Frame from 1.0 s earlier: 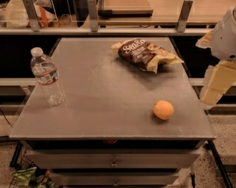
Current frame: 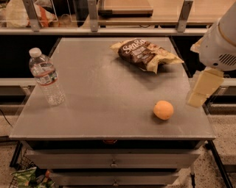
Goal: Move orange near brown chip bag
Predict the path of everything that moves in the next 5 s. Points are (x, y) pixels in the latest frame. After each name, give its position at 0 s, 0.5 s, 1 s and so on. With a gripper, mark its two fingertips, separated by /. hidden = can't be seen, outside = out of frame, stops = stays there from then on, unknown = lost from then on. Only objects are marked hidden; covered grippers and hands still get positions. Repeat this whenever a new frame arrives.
orange: (163, 110) (163, 110) (163, 110) (163, 110) (163, 110) (163, 110) (163, 110) (164, 104) (167, 94) (164, 79) (156, 73)
robot gripper: (191, 107)/(192, 49) (175, 114)/(181, 63) (167, 119)/(176, 74) (164, 123)/(173, 82) (162, 124)/(169, 90) (161, 123)/(165, 97) (161, 120)/(163, 102) (161, 114)/(162, 97) (163, 104)/(166, 88) (159, 87)/(162, 74) (151, 80)/(154, 68)

